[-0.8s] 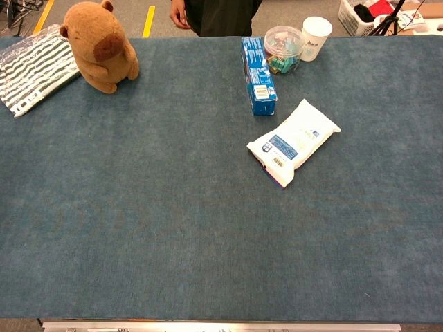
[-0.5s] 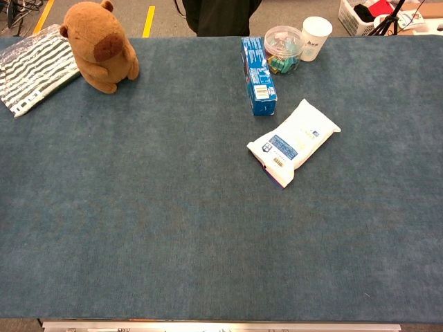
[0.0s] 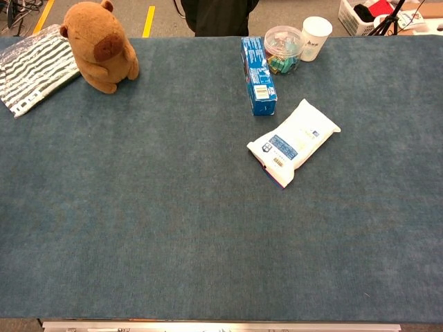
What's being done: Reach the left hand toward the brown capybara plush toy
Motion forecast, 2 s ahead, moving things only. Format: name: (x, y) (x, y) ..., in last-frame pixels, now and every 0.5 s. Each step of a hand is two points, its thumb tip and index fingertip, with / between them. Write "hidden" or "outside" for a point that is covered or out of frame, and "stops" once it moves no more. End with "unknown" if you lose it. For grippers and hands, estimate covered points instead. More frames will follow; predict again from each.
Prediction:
left robot hand: outside outside (43, 53)/(44, 138) (89, 72)/(75, 158) (95, 76)/(77, 161)

